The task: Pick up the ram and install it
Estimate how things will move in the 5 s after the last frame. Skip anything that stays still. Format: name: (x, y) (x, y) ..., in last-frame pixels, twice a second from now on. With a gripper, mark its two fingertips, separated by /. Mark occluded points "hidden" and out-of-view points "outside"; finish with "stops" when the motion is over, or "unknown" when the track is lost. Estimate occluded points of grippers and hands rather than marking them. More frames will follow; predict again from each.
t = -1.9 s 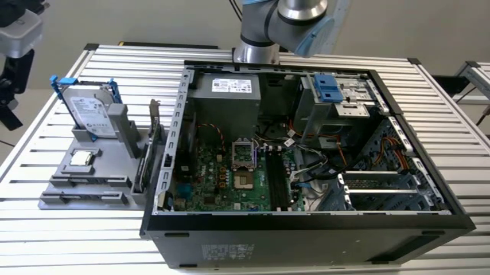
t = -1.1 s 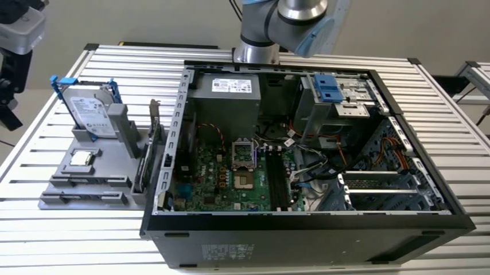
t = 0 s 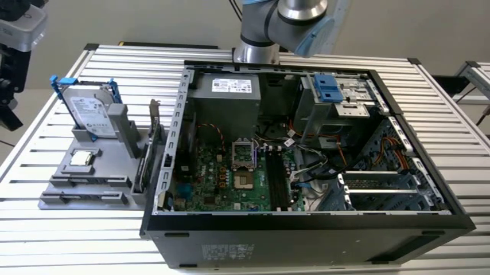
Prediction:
gripper: (14, 124)/(14, 124) (21, 125)/(21, 125) (22, 125)/(22, 125) (22, 125)/(22, 125) (22, 125)/(22, 125) (22, 125)/(22, 125) (22, 126)/(22, 126) (22, 126)/(22, 126) (22, 126)/(22, 126) (34, 96)/outside (34, 96)/outside

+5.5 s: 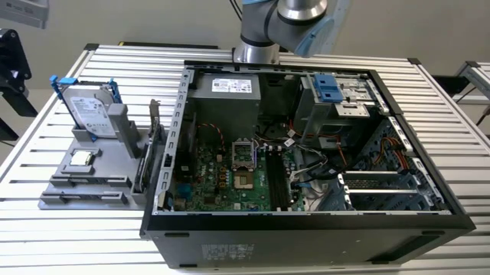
gripper: (34, 96)/outside (34, 96)/outside (33, 96)/outside (34, 99)/outside (34, 100)/(1, 149) (34, 100)/(1, 149) (36, 101)/(3, 150) (38, 104)/(6, 153) (40, 106)/(9, 155) (42, 108)/(12, 157) (43, 110)/(14, 159)

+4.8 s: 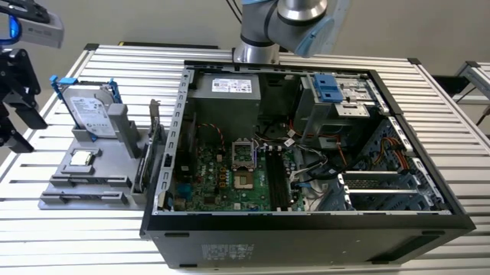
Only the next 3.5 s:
gripper: (42, 110)/(13, 158) (43, 111)/(15, 160) (45, 114)/(17, 162) (47, 116)/(20, 164) (48, 118)/(22, 166) (50, 120)/(24, 168) (51, 122)/(25, 170) (52, 124)/(27, 171)

